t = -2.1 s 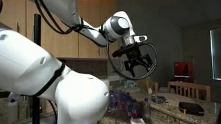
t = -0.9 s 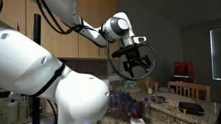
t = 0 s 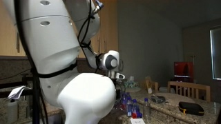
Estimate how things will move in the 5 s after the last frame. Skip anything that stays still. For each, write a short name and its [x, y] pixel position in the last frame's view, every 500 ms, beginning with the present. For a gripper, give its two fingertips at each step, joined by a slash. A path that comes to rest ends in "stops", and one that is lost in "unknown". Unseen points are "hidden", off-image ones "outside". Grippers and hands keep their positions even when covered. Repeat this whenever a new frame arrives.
white paper box: [138, 122] [138, 122] [138, 122] [138, 122] [138, 122] [142, 123] [146, 123] hidden [151, 123] stops
gripper: [114, 105]/[104, 101] [112, 110]/[102, 106] outside/[99, 123] outside outside outside outside/[135, 123] outside outside/[137, 123] outside/[139, 123] outside

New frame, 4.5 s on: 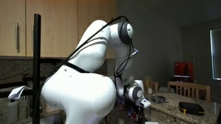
gripper: outside/[139, 123] outside outside outside/[140, 123] outside/[140, 122] [142, 123]/[141, 117] [146, 123]/[143, 116] [151, 121]/[147, 115] [153, 119]/[149, 113] [144, 119]/[140, 111] outside/[132, 116]

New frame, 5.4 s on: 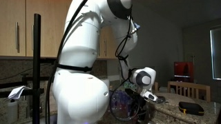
white paper box: [151, 123] hidden hidden hidden hidden [166, 123] hidden hidden hidden [172, 123] [172, 123]
gripper: outside/[131, 117] outside outside outside outside outside outside outside outside outside/[168, 121] [177, 119]/[172, 115]

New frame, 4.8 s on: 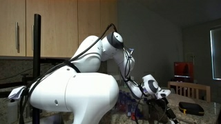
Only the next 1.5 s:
gripper: [177, 123]/[171, 119] [173, 115]/[167, 111] [164, 120]/[156, 116] outside/[147, 122]

